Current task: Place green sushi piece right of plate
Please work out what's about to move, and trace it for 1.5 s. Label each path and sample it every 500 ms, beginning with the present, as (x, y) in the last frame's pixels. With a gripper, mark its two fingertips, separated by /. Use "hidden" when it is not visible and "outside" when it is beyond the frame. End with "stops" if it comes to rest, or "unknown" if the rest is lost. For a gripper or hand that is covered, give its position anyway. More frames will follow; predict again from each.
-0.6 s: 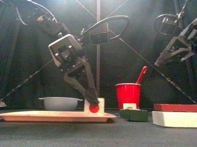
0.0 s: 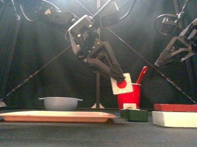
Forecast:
green sushi piece with red center: (122, 84) (139, 95) (143, 106) (147, 113)
left gripper: (123, 81)/(120, 82) (140, 92)/(136, 92) (145, 101)/(139, 101) (148, 99)/(138, 102)

